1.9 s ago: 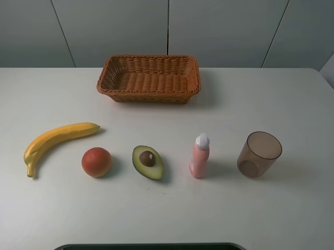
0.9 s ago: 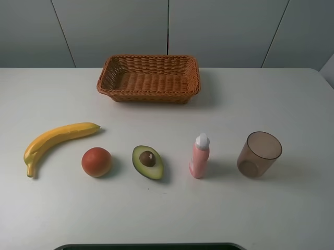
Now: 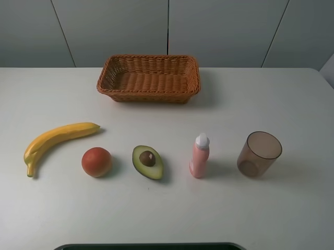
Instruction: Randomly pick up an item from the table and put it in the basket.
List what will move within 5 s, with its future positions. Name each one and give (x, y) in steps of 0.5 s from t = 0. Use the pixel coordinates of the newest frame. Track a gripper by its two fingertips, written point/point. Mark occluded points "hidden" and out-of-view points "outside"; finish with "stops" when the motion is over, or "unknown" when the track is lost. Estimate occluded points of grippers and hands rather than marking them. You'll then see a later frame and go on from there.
avocado half with pit: (148, 162) (148, 162) (148, 162) (148, 162) (148, 162) (148, 162) (148, 163) (149, 138) (152, 71) (156, 46) (162, 79)
black robot gripper: outside outside (209, 43)/(247, 34) (181, 92)/(220, 77) (153, 140)/(193, 120) (133, 173)/(174, 149) (134, 174)/(165, 156) (136, 146)/(160, 134) (138, 76)/(163, 66) (143, 47)/(167, 40) (150, 77)/(176, 71)

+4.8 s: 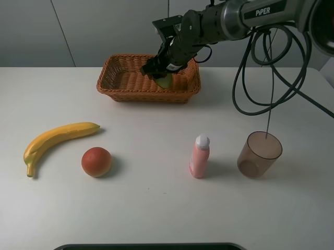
avocado half with pit: (162, 79) (162, 80) (174, 79) stops
black robot gripper: (151, 78)/(172, 73) (148, 74)/(182, 66) (190, 46)/(228, 35) (281, 31)/(315, 22) outside outside outside outside outside outside outside

